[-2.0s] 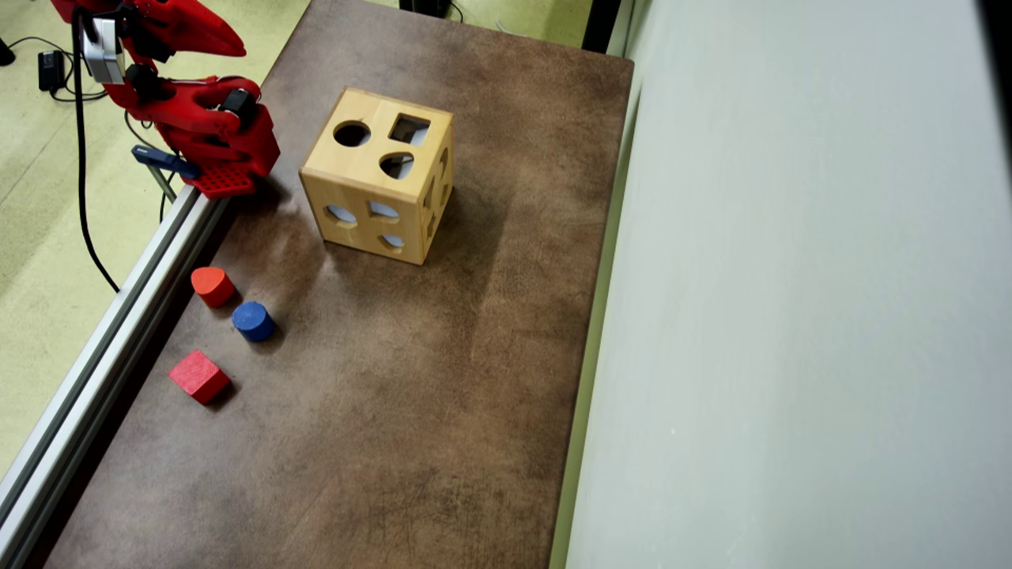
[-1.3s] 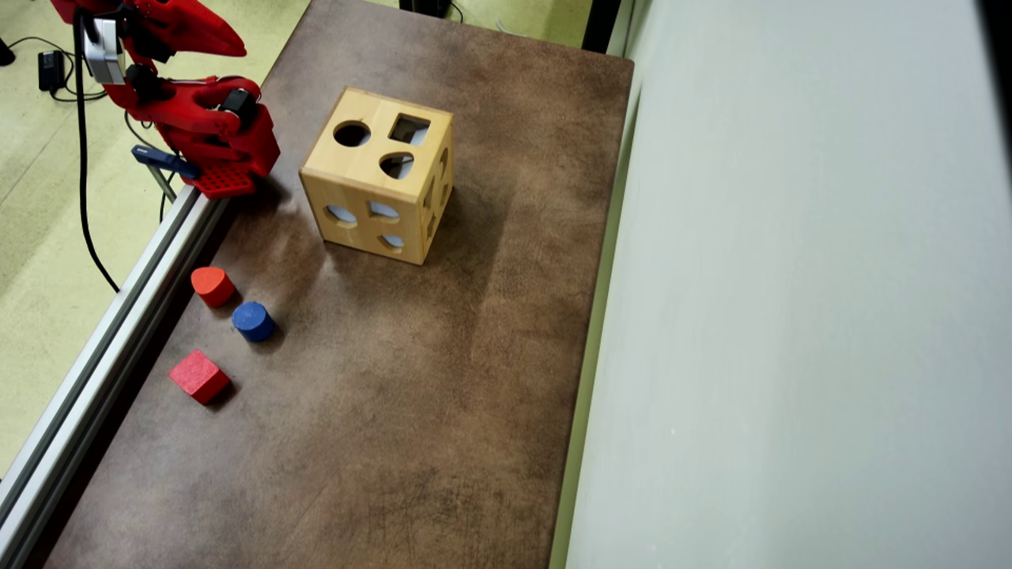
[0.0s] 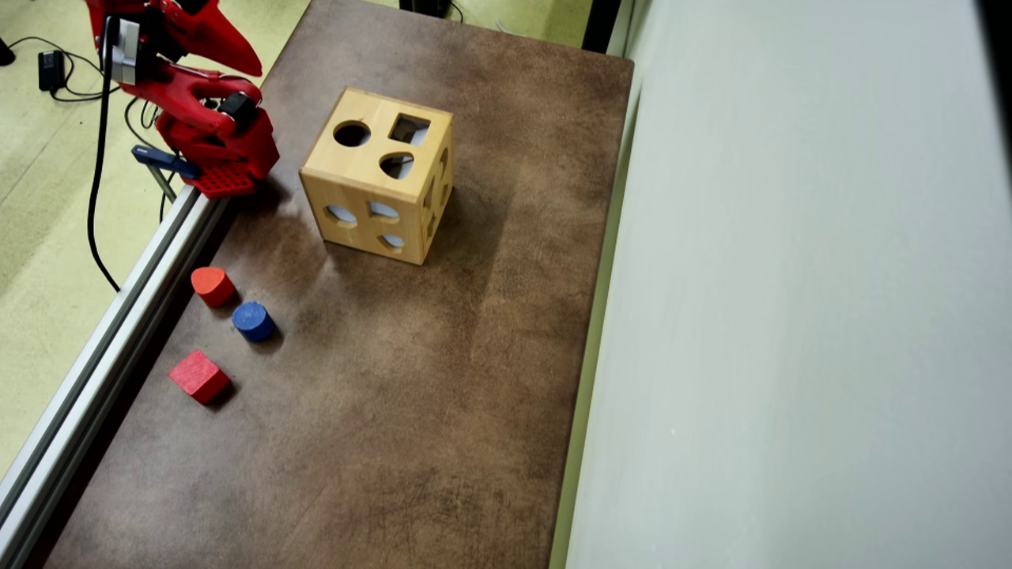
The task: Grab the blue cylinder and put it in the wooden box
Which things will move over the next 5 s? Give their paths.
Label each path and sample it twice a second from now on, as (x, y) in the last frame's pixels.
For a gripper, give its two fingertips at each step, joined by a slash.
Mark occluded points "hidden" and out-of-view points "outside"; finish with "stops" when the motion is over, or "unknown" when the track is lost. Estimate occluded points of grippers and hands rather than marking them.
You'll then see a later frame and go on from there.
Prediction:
gripper: (268, 81)/(268, 80) (277, 142)/(278, 142) (279, 199)/(280, 200) (243, 237)/(244, 238) (219, 283)/(220, 284) (217, 295)/(218, 297) (243, 288)/(253, 298) (247, 275)/(264, 292) (245, 275)/(267, 298) (240, 293)/(259, 318) (238, 294)/(257, 320)

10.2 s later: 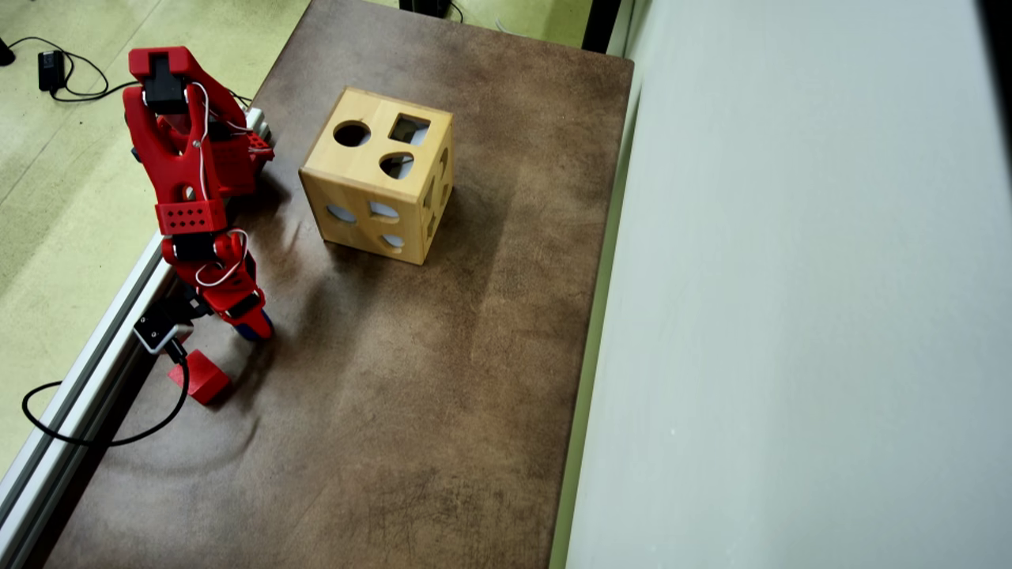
blue cylinder: (253, 322) (253, 322) (244, 307) (234, 292) (242, 251) (277, 183) (299, 131) (321, 128) (343, 124) (355, 122) (353, 123)
gripper: (248, 310)/(260, 328) (248, 310)/(260, 328) (246, 302)/(258, 320) (236, 286)/(247, 303) (241, 253)/(255, 266) (273, 194)/(293, 198) (295, 147)/(316, 146) (323, 140)/(346, 140) (339, 127)/(363, 126) stops

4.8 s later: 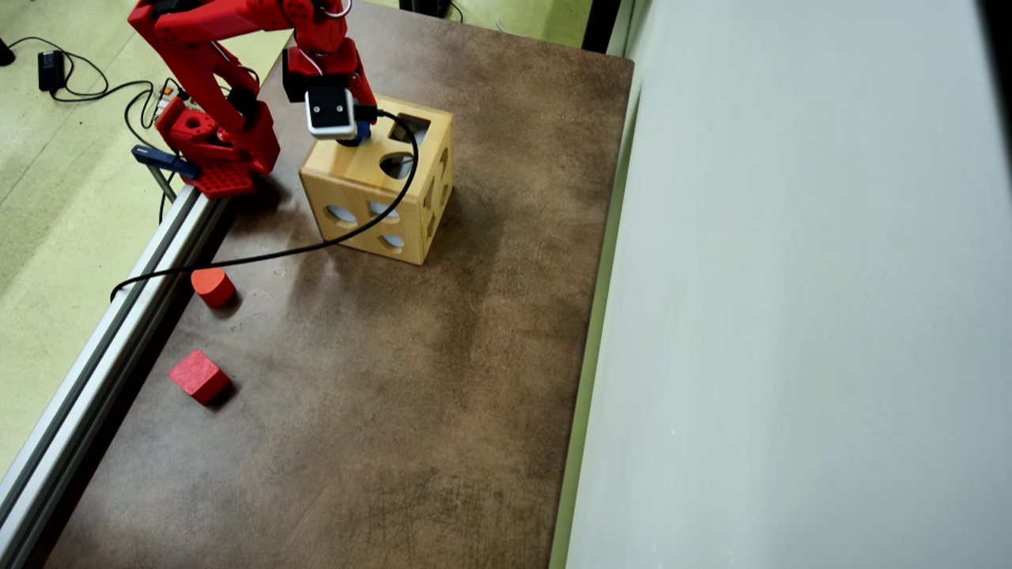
gripper: (335, 126)/(359, 126) (332, 125)/(356, 124) (332, 125)/(356, 125) (332, 125)/(356, 126) (330, 131)/(354, 132) (330, 130)/(356, 132) (330, 130)/(367, 132) (324, 128)/(353, 128) (314, 147)/(334, 153) (319, 146)/(338, 151) (324, 136)/(341, 139)

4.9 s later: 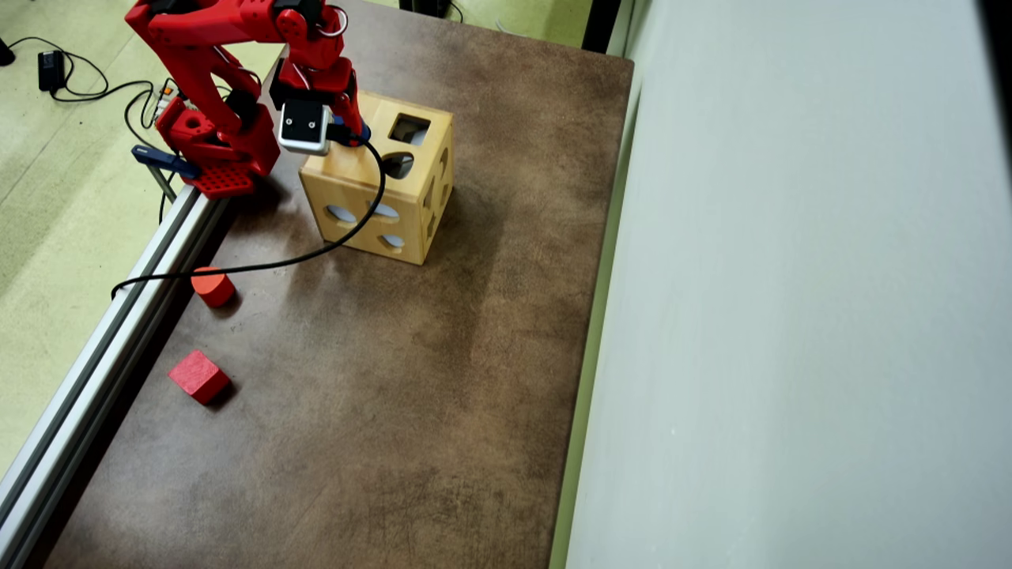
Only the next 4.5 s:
gripper: (324, 136)/(341, 139) (326, 125)/(343, 126) (321, 100)/(336, 97) (272, 59)/(273, 57) (253, 61)/(253, 59) stops

